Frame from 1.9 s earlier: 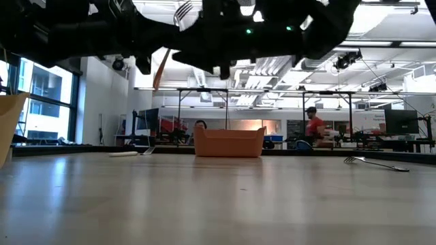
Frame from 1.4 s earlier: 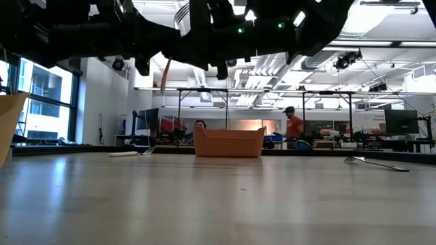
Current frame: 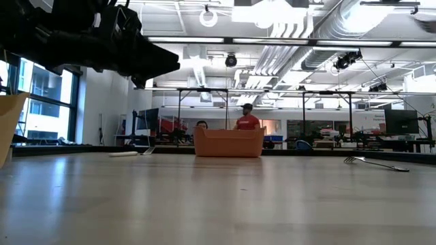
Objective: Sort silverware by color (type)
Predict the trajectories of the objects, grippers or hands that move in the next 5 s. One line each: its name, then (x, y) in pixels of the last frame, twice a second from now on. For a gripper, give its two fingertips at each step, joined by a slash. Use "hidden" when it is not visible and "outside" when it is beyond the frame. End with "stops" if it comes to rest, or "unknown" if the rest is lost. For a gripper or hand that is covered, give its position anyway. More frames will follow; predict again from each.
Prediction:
fork with white handle: (131, 153) (131, 153) (131, 153) (131, 153) (131, 153) (132, 153) (131, 153) (121, 151) (121, 151) (121, 151) (117, 152)
robot's left gripper: (180, 65)/(178, 59) (180, 74)/(179, 68) (179, 88)/(180, 82) (152, 123)/(154, 124) (127, 135)/(133, 136) (120, 155)/(127, 156) (116, 159)/(116, 159) (121, 132)/(121, 132) (126, 132)/(128, 133) (129, 152)/(132, 154) (124, 154)/(125, 154)

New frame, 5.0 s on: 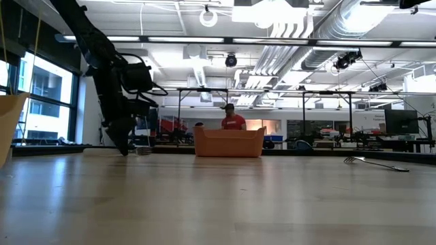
fork with white handle: (117, 152) (149, 116) (210, 106) (221, 120) (224, 117) (226, 135) (230, 141) stops
silver metal fork: (376, 164) (376, 164) (376, 164) (376, 164) (376, 164) (376, 164) (376, 164) (376, 164) (373, 163) (328, 138) (279, 96)
robot's left gripper: (124, 154)/(125, 154) (156, 117)/(157, 117) (213, 105)/(214, 104) (228, 118)/(228, 118) (229, 115)/(230, 115) (225, 119)/(228, 119) (221, 102)/(222, 102) (207, 59)/(207, 59) (184, 40)/(184, 40) (178, 41)/(177, 40) (178, 46)/(175, 36)
robot's right gripper: outside outside outside outside outside outside (379, 89)/(379, 90) (359, 135)/(367, 135) (357, 162)/(366, 162) (326, 159)/(326, 159) (262, 91)/(262, 91)

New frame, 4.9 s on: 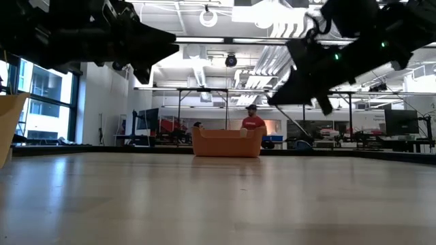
silver metal fork: (284, 114) (258, 20) (245, 2) (243, 1) (239, 6) (213, 15) (140, 25) (62, 25) (27, 27) hidden hidden
robot's left gripper: (179, 47)/(176, 39) (193, 29)/(187, 13) outside outside outside outside (150, 24)/(150, 24) (25, 30)/(25, 29) outside outside outside
robot's right gripper: (270, 109)/(271, 109) (250, 13)/(250, 13) outside outside outside outside outside/(250, 2) (251, 19)/(251, 19) (253, 27)/(253, 27) (253, 30)/(253, 30) (255, 38)/(255, 38)

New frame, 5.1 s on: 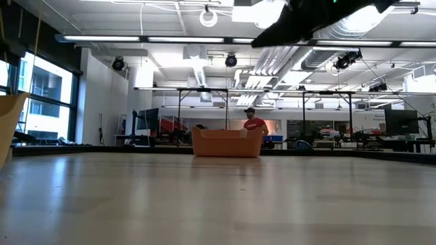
robot's left gripper: outside (110, 38)/(110, 38) (136, 55)/(136, 55) (130, 54)/(130, 54) (117, 53)/(117, 53) (117, 49)/(117, 49) (118, 56)/(118, 56) (118, 62)/(118, 62) stops
robot's right gripper: (252, 42)/(252, 42) (258, 71)/(258, 71) (300, 71)/(300, 71) (319, 82)/(319, 82) (329, 76)/(329, 76) (329, 79)/(329, 79) (330, 84)/(330, 84) stops

